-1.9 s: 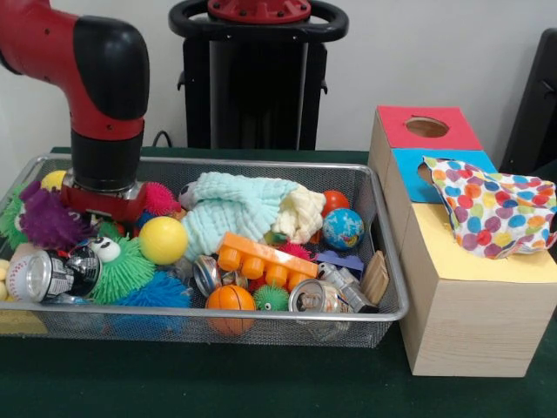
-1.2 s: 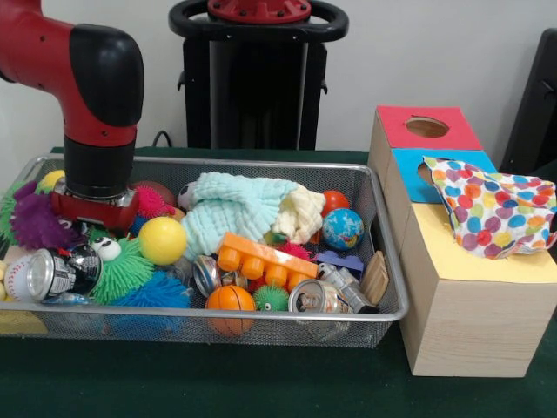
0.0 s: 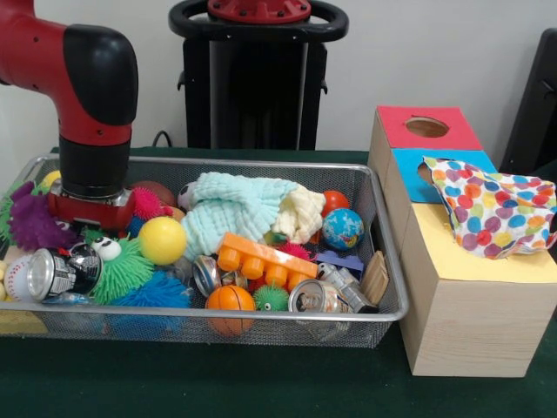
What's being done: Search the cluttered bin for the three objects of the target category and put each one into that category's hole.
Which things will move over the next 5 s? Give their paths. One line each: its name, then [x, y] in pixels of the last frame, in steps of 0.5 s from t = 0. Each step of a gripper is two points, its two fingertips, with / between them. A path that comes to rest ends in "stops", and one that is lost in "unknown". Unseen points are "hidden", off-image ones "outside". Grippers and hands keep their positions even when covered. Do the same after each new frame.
polka-dot cloth: hidden hidden [85, 238] [85, 208] [70, 200] [68, 200] [90, 200] [145, 201] [227, 200] [298, 203] [303, 205]
multicolored spiky caterpillar toy: [124, 219] [124, 219] [131, 193] [129, 150] [111, 138] [108, 136] [130, 134] [180, 136] [251, 136] [312, 137] [318, 140]
brown plush monkey: hidden hidden [113, 216] [105, 180] [85, 168] [82, 165] [104, 163] [157, 165] [235, 167] [304, 169] [310, 172]
purple spiky toy: [42, 220] [42, 219] [42, 217] [58, 215] hidden hidden hidden [104, 226] [190, 236] [262, 240] [270, 245]
yellow smiley ball: [163, 240] [163, 240] [163, 240] [163, 240] [163, 240] [163, 240] [163, 241] [169, 242] [182, 244] stops
gripper: [102, 267]/[80, 264] [102, 265]/[81, 262] [111, 227]/[95, 225] [110, 172]/[95, 170] [81, 166]/[65, 164] [79, 166]/[63, 163] [107, 161]/[90, 157] [154, 164]/[137, 161] [242, 165]/[226, 163] [301, 168]/[287, 167] [307, 168]/[293, 168]

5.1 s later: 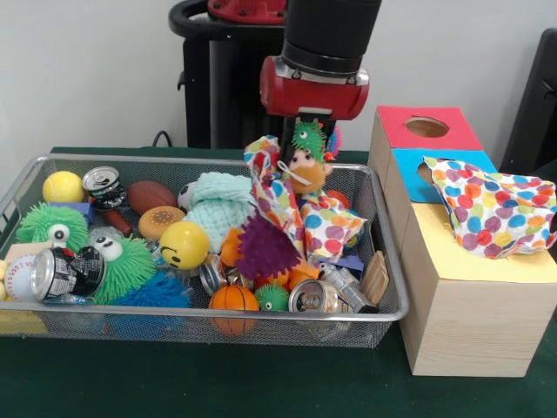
polka-dot cloth: [301, 206] [237, 230] [232, 223] [288, 207] [334, 201] [342, 211] [347, 214] [376, 199] [396, 182] [332, 195] [276, 206]
multicolored spiky caterpillar toy: [316, 141] [258, 168] [254, 161] [303, 141] [343, 131] [351, 143] [357, 148] [387, 135] [407, 120] [346, 132] [296, 148]
brown plush monkey: [308, 172] [243, 201] [240, 193] [296, 174] [341, 166] [348, 176] [355, 180] [387, 166] [409, 152] [341, 164] [285, 179]
purple spiky toy: [268, 246] [218, 264] [216, 262] [262, 245] [303, 236] [309, 244] [313, 247] [341, 235] [365, 222] [305, 231] [266, 242]
gripper: [296, 172]/[281, 172] [234, 198]/[220, 197] [226, 195]/[211, 193] [287, 171]/[273, 170] [339, 163]/[325, 162] [337, 176]/[323, 175] [336, 183]/[323, 183] [373, 170]/[360, 169] [406, 148]/[394, 148] [335, 162]/[322, 162] [274, 175]/[260, 175]

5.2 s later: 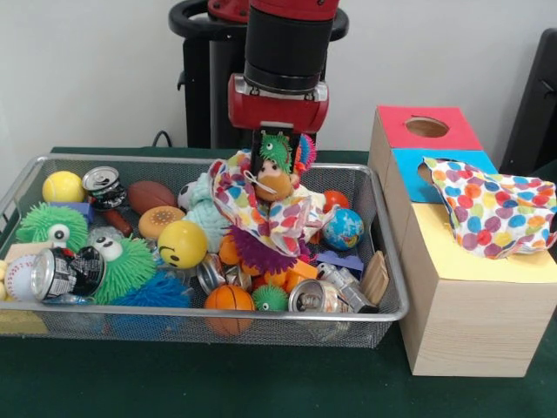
polka-dot cloth: [265, 207] [263, 213] [234, 309] [223, 335] [223, 336] [223, 336] [223, 336] [212, 338] [205, 339] stops
multicolored spiky caterpillar toy: [286, 153] [280, 158] [274, 213] [272, 226] stops
brown plush monkey: [275, 183] [270, 187] [242, 212] [238, 221] stops
purple spiky toy: [264, 244] [269, 246] [276, 270] [275, 277] [275, 278] stops
gripper: [270, 181]/[256, 180] [269, 184]/[251, 183] [271, 182]/[238, 180] [271, 183]/[238, 181] [271, 194]/[237, 192] [248, 212]/[210, 208] [228, 248]/[189, 245] [192, 269]/[150, 263] [180, 265]/[136, 257] [201, 253]/[157, 244] [183, 246]/[138, 237]

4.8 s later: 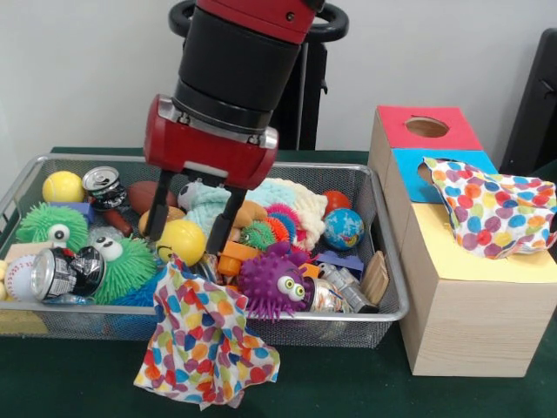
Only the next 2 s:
gripper: [196, 246]/[151, 237] [172, 247]/[126, 237] [188, 249]/[143, 240] [205, 255]/[161, 247] [199, 271]/[158, 264]

